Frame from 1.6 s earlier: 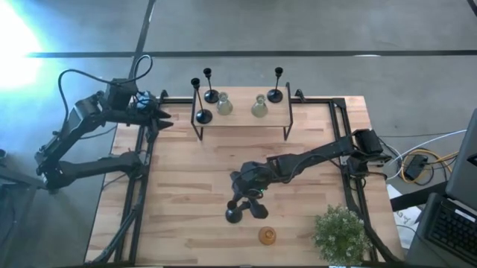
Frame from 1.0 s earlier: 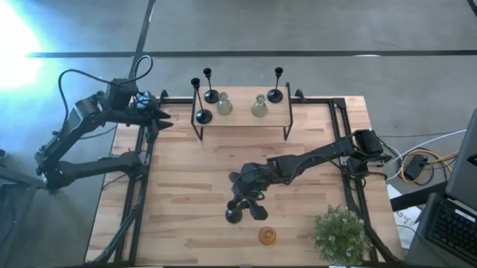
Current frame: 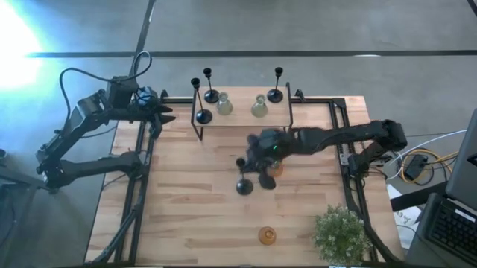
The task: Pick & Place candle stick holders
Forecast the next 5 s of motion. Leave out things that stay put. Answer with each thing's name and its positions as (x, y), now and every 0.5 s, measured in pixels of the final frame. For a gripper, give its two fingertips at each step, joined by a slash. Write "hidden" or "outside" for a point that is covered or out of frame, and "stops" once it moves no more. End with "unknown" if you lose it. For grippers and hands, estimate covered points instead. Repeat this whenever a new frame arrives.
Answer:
black candlestick holder: (244, 178) (258, 149) (272, 121) (279, 108) (281, 106) stops
robot's left gripper: (172, 109)/(175, 116) (174, 106)/(176, 113) (161, 107)/(164, 113) (159, 101)/(163, 106) (159, 98)/(162, 103) stops
robot's right gripper: (240, 173)/(240, 173) (262, 133)/(262, 132) (275, 106)/(275, 106) (284, 92)/(284, 92) (282, 92)/(283, 92) (284, 92)/(284, 92) (284, 93)/(285, 93) (284, 95)/(286, 92) (284, 98)/(289, 91) (300, 111)/(304, 105) (308, 147)/(310, 143)

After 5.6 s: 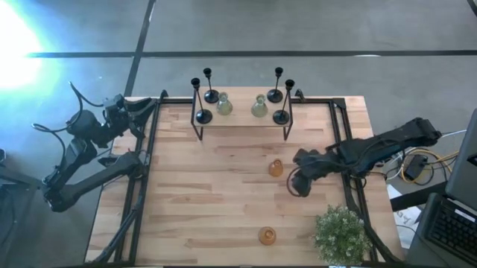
amber glass vase: (276, 168) (276, 168) (276, 168) (276, 168) (276, 168) (276, 168) (275, 168) (274, 169) (273, 169) (271, 168) (264, 158)
robot's right gripper: (292, 180)/(294, 177) (285, 176)/(288, 171) (279, 175)/(283, 169) (279, 171)/(284, 165) (279, 164)/(283, 162) (277, 160)/(281, 158) (277, 162)/(280, 160) (274, 161)/(278, 158) (276, 163)/(279, 161) (277, 164)/(277, 164) (271, 153)/(272, 153)

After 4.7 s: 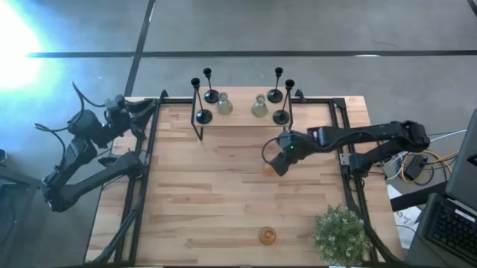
amber glass vase: (271, 168) (263, 154) (268, 152) (267, 150) (261, 148) (252, 148) (243, 150) stops
robot's left gripper: (159, 99)/(163, 104) (166, 100)/(168, 103) (169, 110)/(169, 115) (191, 132)/(192, 139) (193, 135)/(198, 143) (216, 138)/(220, 147) (240, 140)/(242, 149) (246, 142)/(248, 151) (247, 143)/(249, 151) (248, 142)/(249, 150) (247, 140)/(249, 147)
robot's right gripper: (275, 163)/(275, 162) (271, 148)/(271, 147) (276, 148)/(276, 148) (275, 144)/(275, 144) (269, 143)/(269, 143) (258, 142)/(258, 142) (250, 143)/(250, 142) (247, 142)/(247, 142) stops

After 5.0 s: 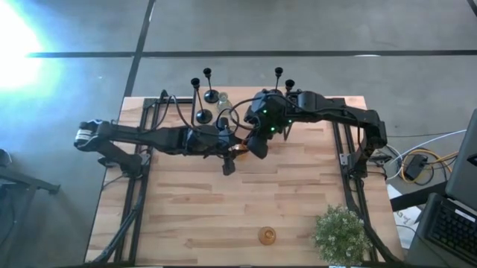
amber glass vase: (241, 148) (241, 139) (242, 130) (243, 122) (247, 119) (249, 114) (246, 114) (244, 112) stops
robot's left gripper: (247, 140)/(249, 147) (244, 131)/(247, 137) (241, 117)/(246, 122) (244, 113)/(248, 117) (246, 110)/(251, 114) (249, 105)/(254, 107) (243, 106)/(249, 107) stops
robot's right gripper: (245, 144)/(247, 140) (258, 137)/(262, 130) (296, 117)/(304, 111) (321, 118)/(331, 115) (330, 114)/(340, 112) (342, 104)/(353, 101) stops

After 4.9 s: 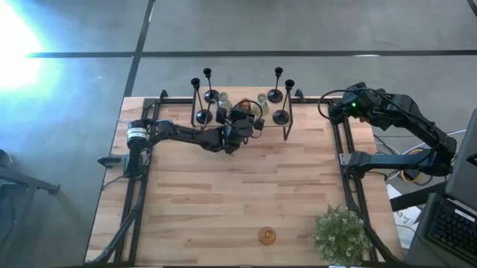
robot's left gripper: (242, 104)/(249, 105) (240, 103)/(251, 106) (239, 100)/(250, 103) (241, 100)/(252, 103) (238, 95)/(250, 98) (244, 86)/(256, 91) (250, 112)/(250, 112) (244, 126)/(244, 127) (247, 124)/(247, 124) (248, 118)/(248, 118) (246, 114)/(246, 114)

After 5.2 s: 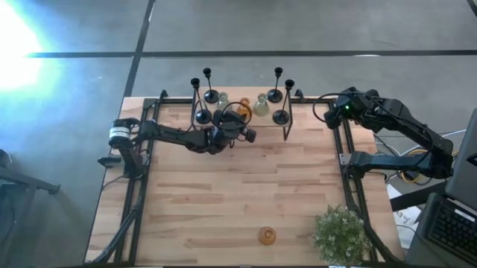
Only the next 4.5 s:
robot's left gripper: (246, 113)/(246, 113) (245, 111)/(245, 111) (249, 113)/(249, 113) (252, 128)/(252, 128) (228, 138)/(228, 138) (206, 156)/(206, 156) (198, 171)/(198, 171) (198, 193)/(198, 193) (206, 196)/(205, 197) (209, 198)/(207, 200)
robot's right gripper: (337, 106)/(346, 102) (336, 106)/(346, 102) (336, 106)/(346, 102) (322, 129)/(327, 122) (307, 145)/(308, 139) (292, 175)/(294, 171) (293, 211)/(295, 208) (285, 234)/(286, 230) (278, 231)/(279, 226) (271, 233)/(273, 229)

